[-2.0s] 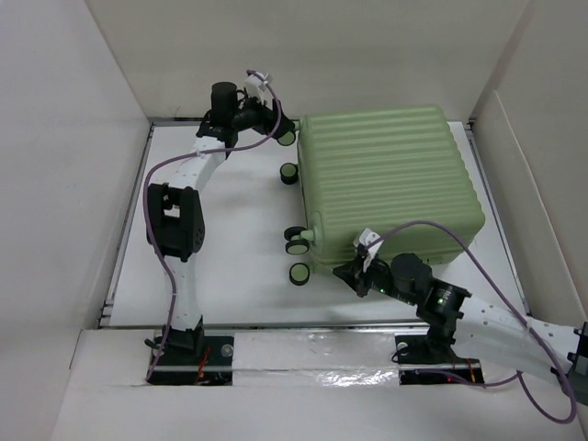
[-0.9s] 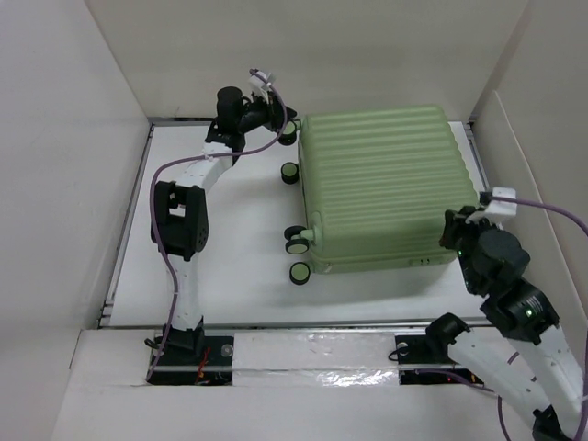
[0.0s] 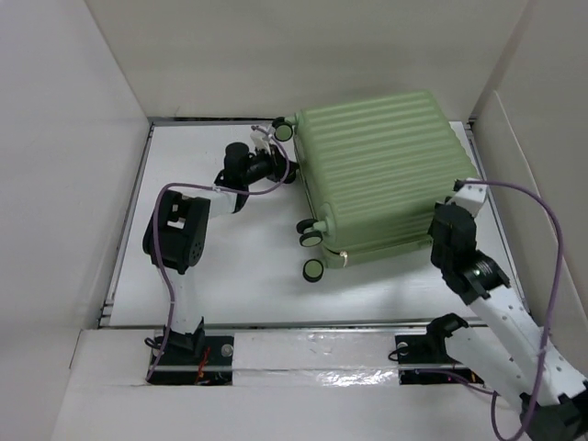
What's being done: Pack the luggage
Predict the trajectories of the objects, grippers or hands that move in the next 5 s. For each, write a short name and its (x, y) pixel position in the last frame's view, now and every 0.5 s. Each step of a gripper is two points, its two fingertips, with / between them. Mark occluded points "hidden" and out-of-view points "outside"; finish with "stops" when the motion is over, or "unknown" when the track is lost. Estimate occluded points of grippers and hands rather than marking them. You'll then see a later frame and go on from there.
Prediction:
green hard-shell suitcase: (379, 180) (377, 165) (377, 165) (376, 164) (372, 166) (367, 169) (358, 172) stops
robot's left gripper: (298, 164)/(299, 164) (283, 171)/(292, 174) (263, 134)/(287, 140) (255, 113)/(282, 128) (270, 113)/(286, 125) (255, 132)/(275, 137) (249, 193)/(250, 193) (295, 218)/(319, 235) (308, 224)/(328, 245) (316, 228)/(330, 250) (357, 232)/(363, 247)
robot's right gripper: (446, 211)/(446, 211) (428, 179)/(444, 179) (365, 225)/(385, 210) (348, 236)/(366, 218) (352, 234)/(371, 216) (368, 235)/(372, 232) (369, 235)/(369, 235) (383, 225)/(404, 217) (385, 235)/(406, 228) (379, 241)/(399, 233) (382, 243)/(390, 240)

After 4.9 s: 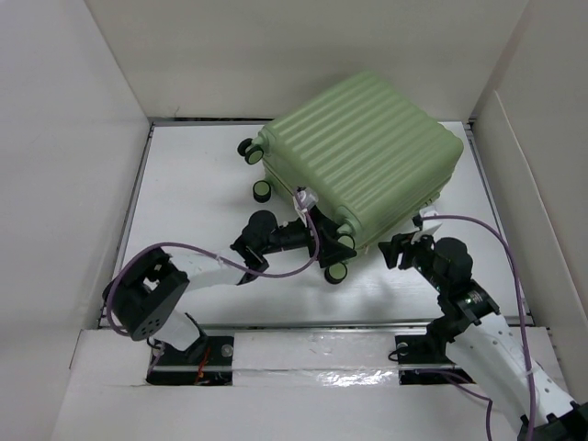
green hard-shell suitcase: (356, 170) (364, 168) (366, 167) (367, 165) (373, 164) (371, 162) (369, 162) (369, 162) (369, 162) (373, 168) (380, 174)
robot's left gripper: (348, 231)/(357, 251) (375, 234)/(380, 245) (374, 231)/(379, 242) (375, 230)/(380, 241) (391, 226)/(396, 232) (355, 199)/(369, 208) (227, 121)/(257, 123) (244, 142)/(272, 157) (255, 131)/(278, 145) (266, 139)/(277, 146) (275, 174)/(288, 178)
robot's right gripper: (379, 242)/(396, 235) (372, 253)/(390, 245) (377, 247)/(379, 246) (378, 246)/(378, 246) (368, 254)/(368, 254) (353, 245)/(353, 245) (345, 251)/(345, 251) (341, 253)/(341, 253) (339, 253)/(339, 253) (342, 252)/(342, 252) (347, 251)/(347, 251)

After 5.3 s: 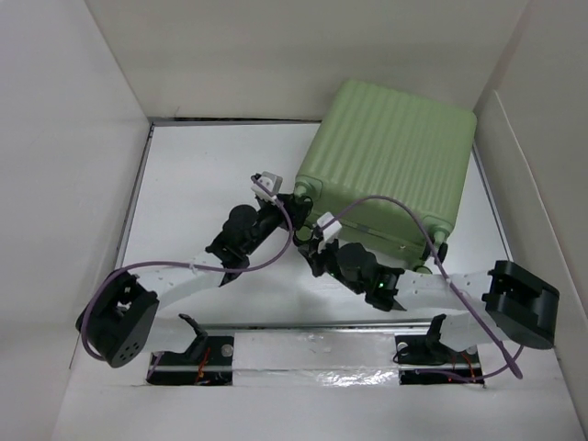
green hard-shell suitcase: (387, 176) (380, 188) (375, 194) (360, 186) (337, 173) (319, 169) (324, 166) (330, 163) stops
robot's left gripper: (298, 197)/(311, 203) (288, 217)/(300, 222) (285, 220)/(297, 226) (284, 222)/(296, 228) (284, 228)/(297, 232) (294, 236)/(304, 239) (301, 235)/(313, 235) (305, 233)/(319, 234) (299, 235)/(312, 238) (303, 234)/(304, 234) (300, 231)/(305, 233)
robot's right gripper: (300, 245)/(300, 245) (342, 247)/(342, 247) (431, 178)/(465, 186) (420, 159)/(446, 164) (369, 121)/(393, 122) (332, 117)/(357, 106) (360, 234)/(360, 234) (392, 231)/(404, 230) (380, 223)/(395, 220) (384, 215)/(402, 212) (390, 204)/(398, 203)

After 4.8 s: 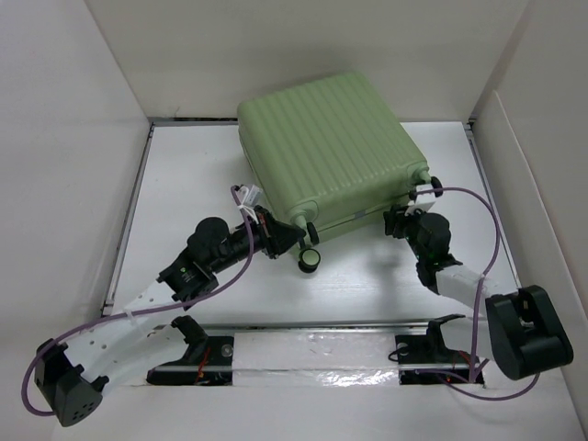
robot's left gripper: (304, 230)/(305, 231) (292, 228)/(309, 235) (304, 232)/(310, 234) (302, 226)/(308, 227) (285, 216)/(290, 215) (261, 207)/(271, 208) (268, 237)/(280, 237) (276, 235)/(286, 235) (275, 227)/(283, 227) (281, 224)/(283, 224) (276, 222)/(277, 222)
robot's right gripper: (386, 211)/(401, 208) (388, 202)/(388, 202) (372, 211)/(372, 211) (297, 242)/(297, 242) (264, 229)/(269, 228) (283, 279)/(283, 279) (278, 238)/(311, 226) (287, 217)/(306, 209) stops

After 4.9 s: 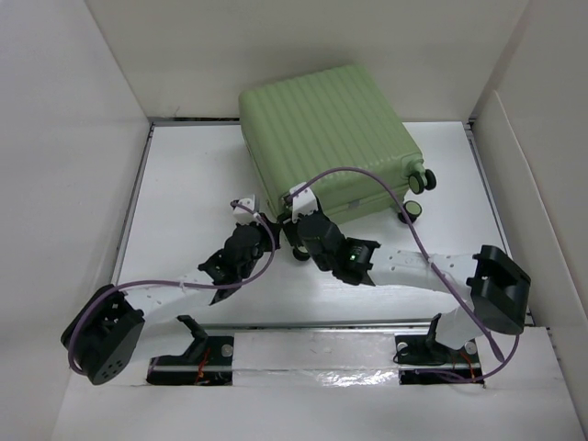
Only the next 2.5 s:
green hard-shell suitcase: (332, 154) (335, 150) (332, 153) (330, 153) (322, 164) (322, 164)
robot's left gripper: (275, 222)/(276, 222) (279, 217)/(280, 217) (259, 206)/(260, 206) (248, 202)/(256, 200) (174, 172)/(205, 152) (182, 197)/(216, 189)
robot's right gripper: (287, 220)/(303, 211) (289, 215)/(305, 206) (284, 217)/(300, 207) (279, 222)/(295, 210) (261, 235)/(279, 220) (294, 223)/(329, 196)

